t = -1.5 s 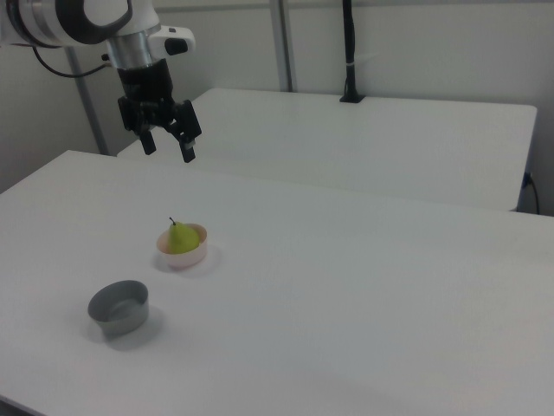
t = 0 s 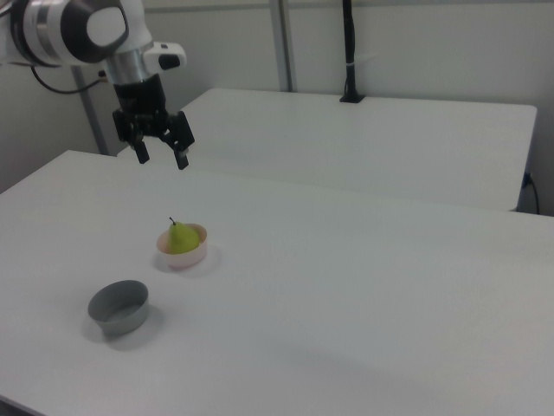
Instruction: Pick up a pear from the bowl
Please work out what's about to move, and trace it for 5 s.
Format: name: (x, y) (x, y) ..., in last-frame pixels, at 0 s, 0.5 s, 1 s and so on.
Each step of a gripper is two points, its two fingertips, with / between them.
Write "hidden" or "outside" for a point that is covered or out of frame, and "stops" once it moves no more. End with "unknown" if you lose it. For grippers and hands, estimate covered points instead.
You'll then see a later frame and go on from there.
green pear: (183, 240) (183, 240) (183, 240) (183, 240) (183, 239) (183, 238) (183, 237) (181, 219) (215, 229) (267, 255) (285, 266)
gripper: (184, 167)/(148, 163) (190, 199)/(156, 196) (196, 220)/(163, 218) (196, 230)/(163, 229) (200, 237)/(169, 236) (195, 239)/(173, 238) (193, 237)/(171, 237) (187, 218)/(165, 218) (232, 209)/(209, 209) (285, 248)/(261, 246) (298, 265)/(273, 262)

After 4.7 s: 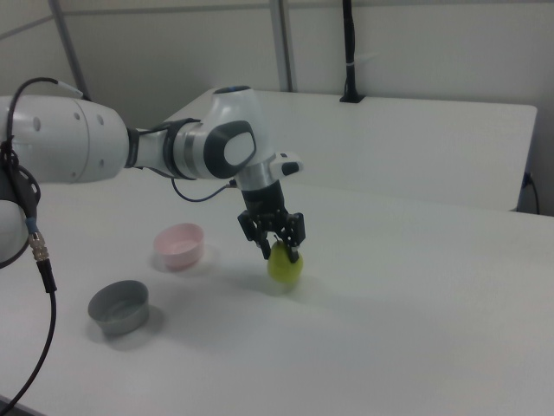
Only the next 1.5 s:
gripper: (295, 260)/(271, 258) (302, 262)/(268, 259) (267, 211)/(232, 210) (192, 169)/(156, 166)

